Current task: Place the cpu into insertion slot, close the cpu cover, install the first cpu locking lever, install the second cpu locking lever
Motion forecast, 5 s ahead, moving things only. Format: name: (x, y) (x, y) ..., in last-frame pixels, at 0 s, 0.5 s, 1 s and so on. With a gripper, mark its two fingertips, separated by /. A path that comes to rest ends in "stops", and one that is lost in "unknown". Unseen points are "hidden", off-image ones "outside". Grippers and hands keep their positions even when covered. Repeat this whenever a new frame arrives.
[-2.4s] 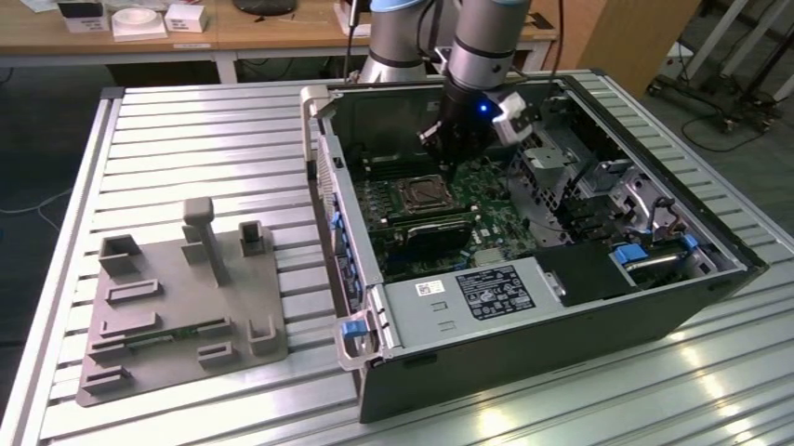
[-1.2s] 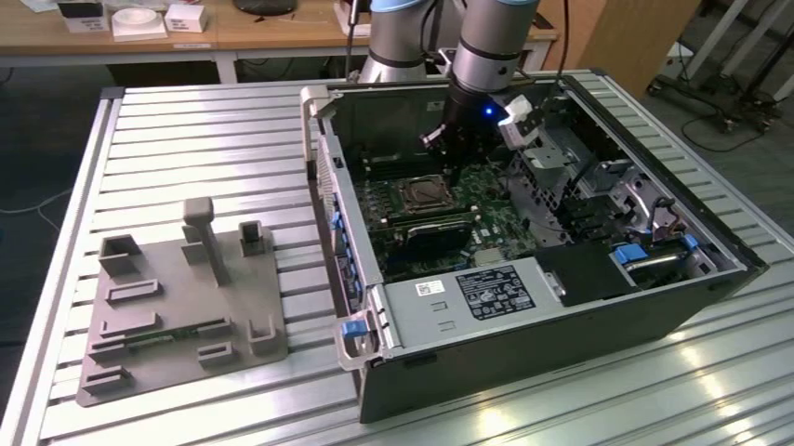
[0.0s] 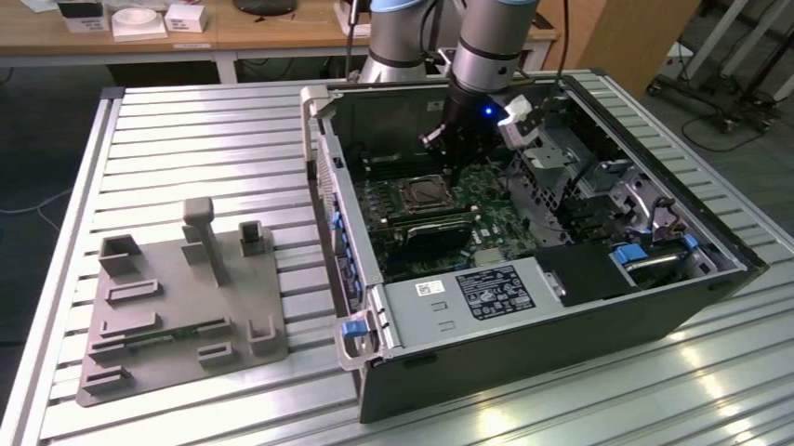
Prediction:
gripper: (449, 183)/(449, 183) (449, 182)/(449, 182) (450, 186)/(450, 186) (451, 190)/(451, 190) (450, 194)/(450, 194) (444, 198)/(444, 198) (437, 200)/(437, 200) (429, 202)/(429, 202) (423, 203)/(423, 203) (419, 204)/(419, 204) (417, 206)/(417, 206)

